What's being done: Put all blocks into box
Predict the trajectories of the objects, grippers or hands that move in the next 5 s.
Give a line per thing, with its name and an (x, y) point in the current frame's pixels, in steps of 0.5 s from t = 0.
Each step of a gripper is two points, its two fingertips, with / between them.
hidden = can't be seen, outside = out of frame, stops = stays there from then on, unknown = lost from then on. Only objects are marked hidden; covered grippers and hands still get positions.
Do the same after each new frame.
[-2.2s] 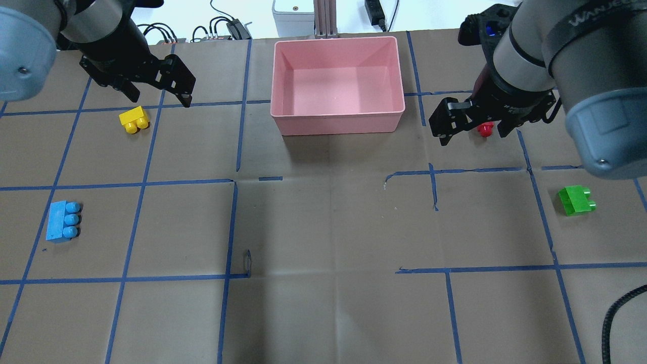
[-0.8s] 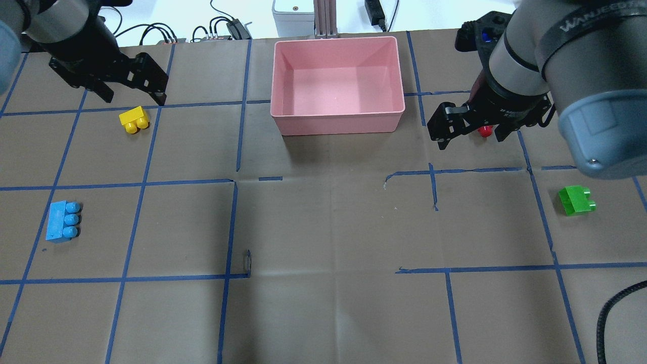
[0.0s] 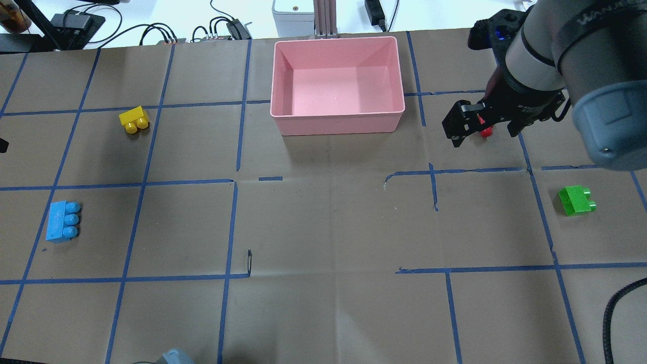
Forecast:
blue block: (64, 220) (64, 220) (64, 220) (64, 220) (64, 220) (64, 220) (63, 221) (58, 218) (37, 182) (7, 127) (59, 90)
green block: (576, 200) (576, 200) (576, 200) (576, 200) (576, 200) (576, 200) (576, 200) (579, 198) (560, 151) (527, 77) (402, 27)
robot's left gripper: outside/(8, 148) outside/(20, 171) (5, 199)/(43, 190) (28, 205)/(63, 196) (47, 207)/(80, 198) (47, 218)/(79, 209) (54, 219)/(76, 212) (52, 217)/(73, 211) (26, 186)/(49, 180) outside/(20, 117) (56, 84)/(82, 81)
robot's right gripper: (457, 142)/(509, 133) (547, 137)/(598, 128) (599, 147)/outside (583, 184)/(625, 180) (566, 198)/(604, 194) (560, 204)/(597, 200) (560, 205)/(595, 201) (565, 206)/(588, 203) (578, 177)/(604, 174) (521, 85)/(544, 77) (389, 33)/(407, 24)

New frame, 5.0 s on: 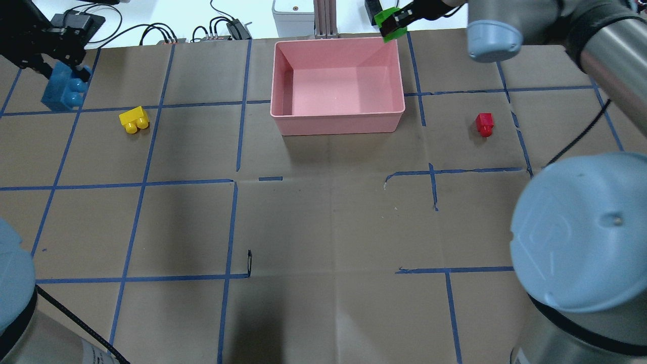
blue block: (65, 87) (135, 74) (206, 67) (271, 67) (312, 81) (306, 104) (305, 110) stops
green block: (390, 23) (348, 57) (330, 83) (323, 89) stops
robot's left gripper: (62, 82)/(88, 79) (132, 70)/(158, 67) (199, 65)/(224, 61) (270, 61)/(294, 54) (304, 71)/(327, 64) (292, 60)/(326, 50) (209, 34)/(246, 23) (116, 43)/(153, 39) (74, 48)/(102, 60) (82, 63)/(92, 86) (106, 93)/(115, 116)
robot's right gripper: (381, 33)/(399, 25) (335, 46)/(353, 40) (338, 59)/(366, 50) (403, 53)/(437, 45) (465, 71)/(501, 65) (474, 95)/(509, 91) (474, 118)/(506, 116) (471, 131)/(501, 130) (472, 128)/(501, 126) (476, 127)/(494, 126) (482, 125)/(495, 124)

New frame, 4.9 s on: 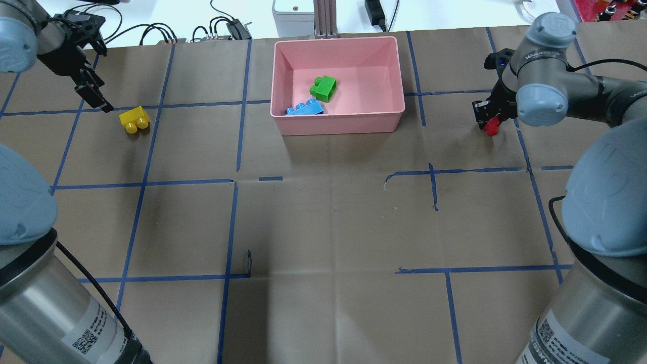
red block: (491, 123) (477, 104) (436, 87) (370, 84) (344, 85) (345, 103) (350, 108) (357, 112) stops
yellow block: (134, 120) (134, 120) (134, 120) (134, 120) (130, 114) (115, 94) (129, 70) (144, 46) (212, 51) (284, 57) (310, 66)
robot's left gripper: (101, 87)/(109, 110) (120, 106)/(130, 129) (127, 110)/(137, 132) (130, 110)/(139, 131) (132, 114)/(138, 129) (113, 92)/(121, 107) (80, 63)/(97, 72) (134, 46)/(158, 45) (235, 42)/(259, 33) (292, 55)/(313, 46) (299, 68)/(326, 58)
robot's right gripper: (481, 127)/(494, 126) (484, 113)/(498, 112) (423, 90)/(438, 91) (358, 83)/(372, 85) (333, 82)/(346, 83) (321, 76)/(352, 78) (326, 65)/(362, 65) (350, 69)/(392, 65) (391, 119)/(444, 115) (432, 149)/(485, 148) (442, 141)/(495, 140)

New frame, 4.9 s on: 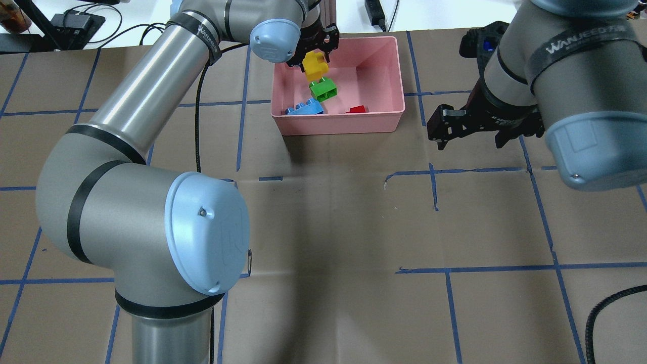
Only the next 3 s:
yellow block: (314, 64) (296, 75) stops
robot's left gripper: (301, 68)/(325, 59) (283, 58)/(318, 49) (208, 58)/(251, 55) (153, 87)/(201, 88) (132, 94)/(183, 96) stops
robot's right gripper: (441, 145)/(494, 144) (444, 131)/(498, 130) (444, 133)/(497, 132) (440, 132)/(492, 131) (443, 123)/(497, 121) (450, 118)/(507, 116) (450, 117)/(508, 115)

